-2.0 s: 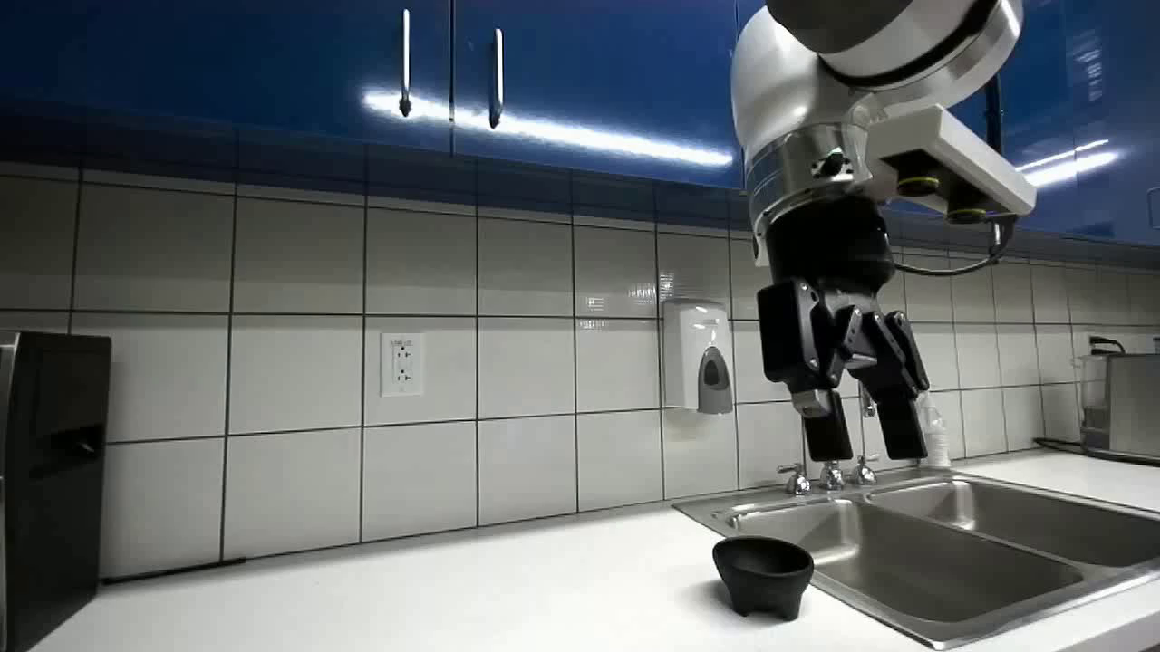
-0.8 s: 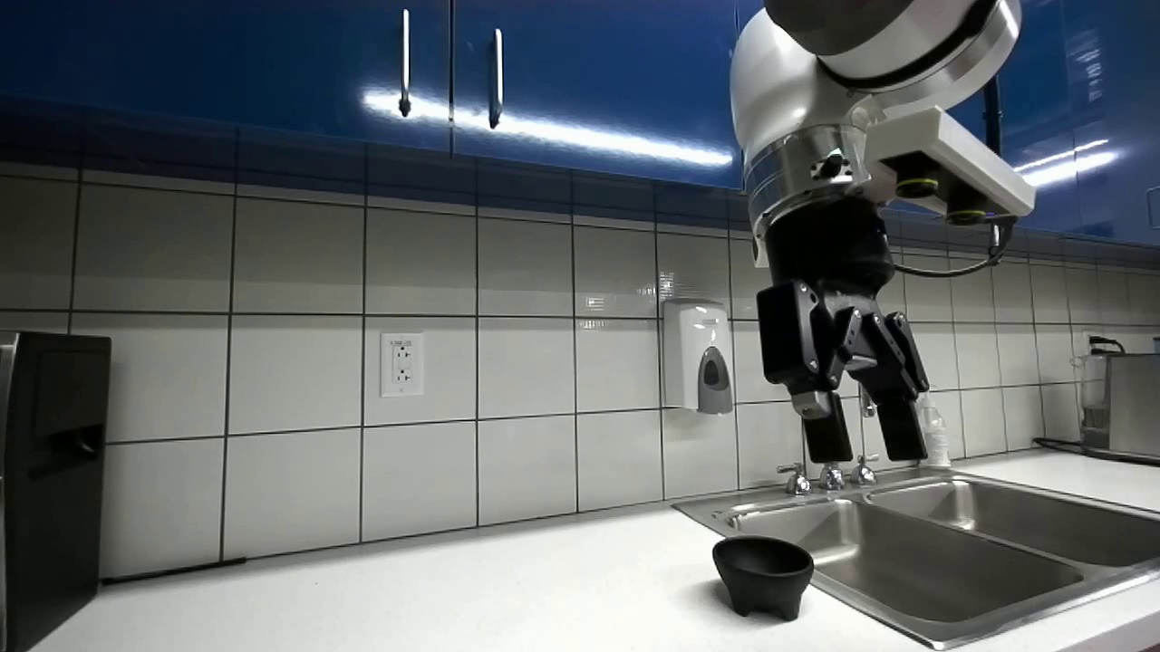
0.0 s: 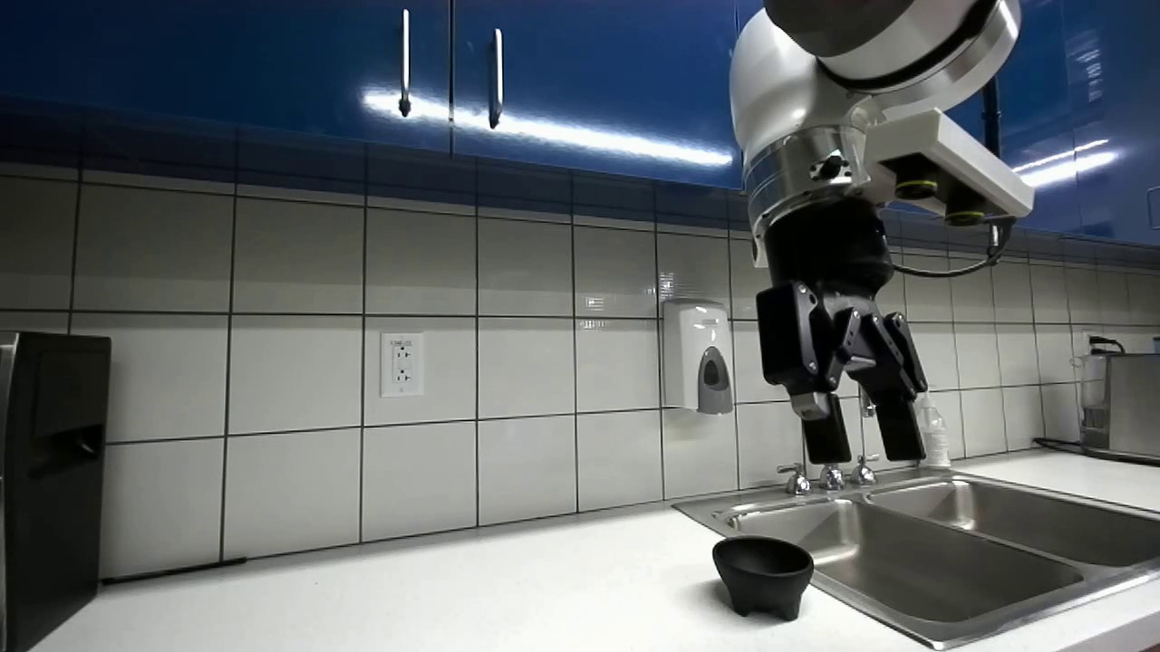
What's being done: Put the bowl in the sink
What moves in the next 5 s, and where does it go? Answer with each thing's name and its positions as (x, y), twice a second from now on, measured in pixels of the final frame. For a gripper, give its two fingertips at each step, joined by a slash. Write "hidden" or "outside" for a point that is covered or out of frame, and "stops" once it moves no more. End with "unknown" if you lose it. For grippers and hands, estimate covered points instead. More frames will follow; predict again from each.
gripper: (897, 458)/(836, 461) (844, 468)/(791, 492) (822, 499)/(765, 526) (817, 506)/(758, 532) (808, 513)/(750, 535) (796, 510)/(745, 527) (778, 507)/(738, 520) (761, 522)/(725, 534) (757, 547)/(719, 560) (767, 563)/(729, 576) (764, 585)/(731, 597)

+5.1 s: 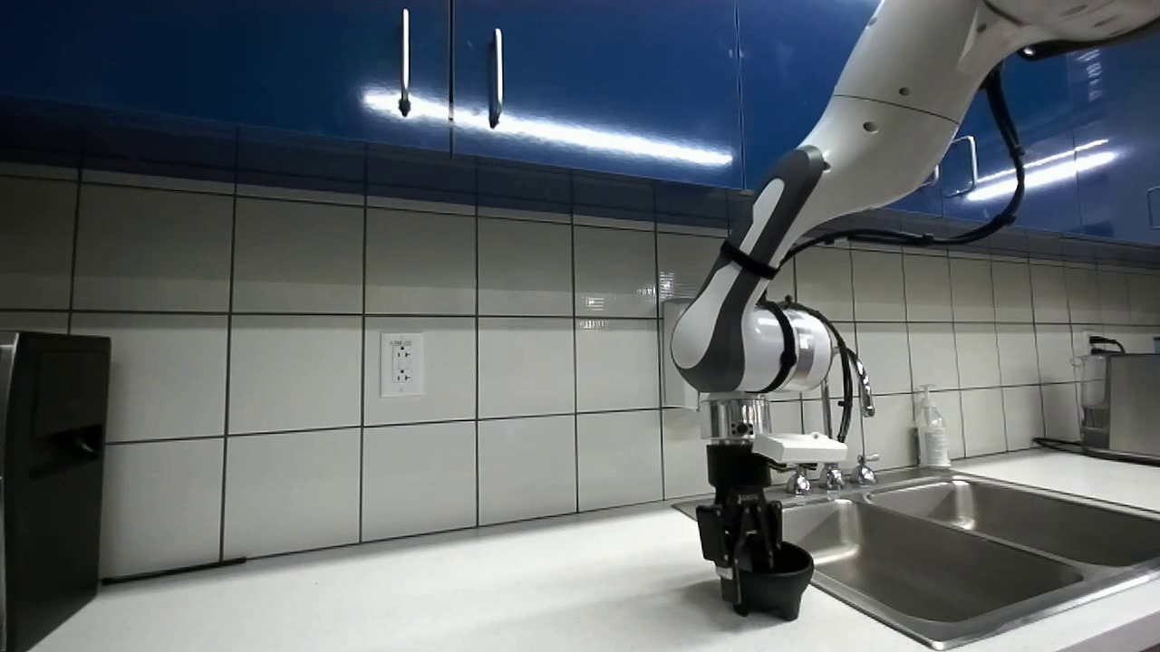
black bowl: (763, 576) (767, 574) (770, 572) (760, 556) (767, 520) (812, 505) (845, 493) (871, 486) (883, 500) (899, 526) (924, 558)
gripper: (761, 589)/(733, 600) (749, 590)/(742, 592) (743, 573)/(739, 574) (732, 555)/(729, 556) (737, 515)/(733, 516) (780, 496)/(777, 497) (824, 484)/(821, 484) (842, 479)/(838, 479) (857, 494)/(853, 495) (871, 521)/(867, 522) (894, 555)/(890, 555)

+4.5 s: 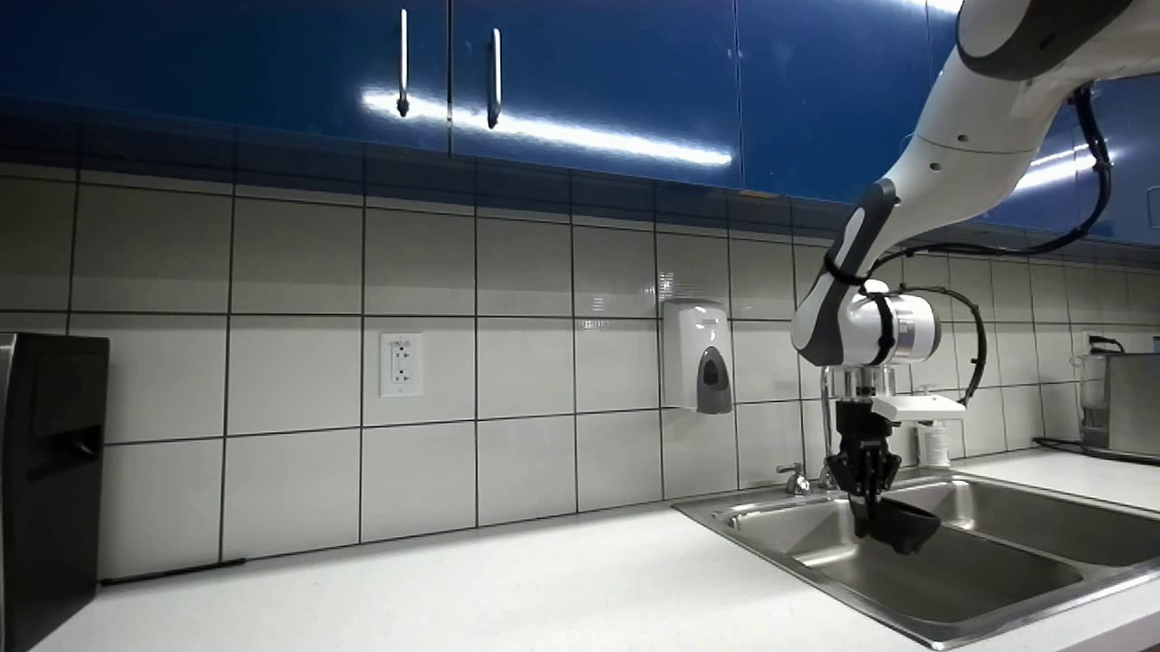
black bowl: (897, 523) (922, 556) (941, 579) (951, 588) (953, 603) (952, 615) stops
gripper: (870, 519)/(866, 520) (892, 553)/(889, 553) (914, 577)/(911, 578) (921, 588)/(917, 589) (923, 604)/(918, 605) (930, 619)/(926, 620) (931, 622)/(927, 623) (939, 621)/(922, 627) (949, 608)/(907, 621) (938, 583)/(893, 596) (918, 552)/(874, 565)

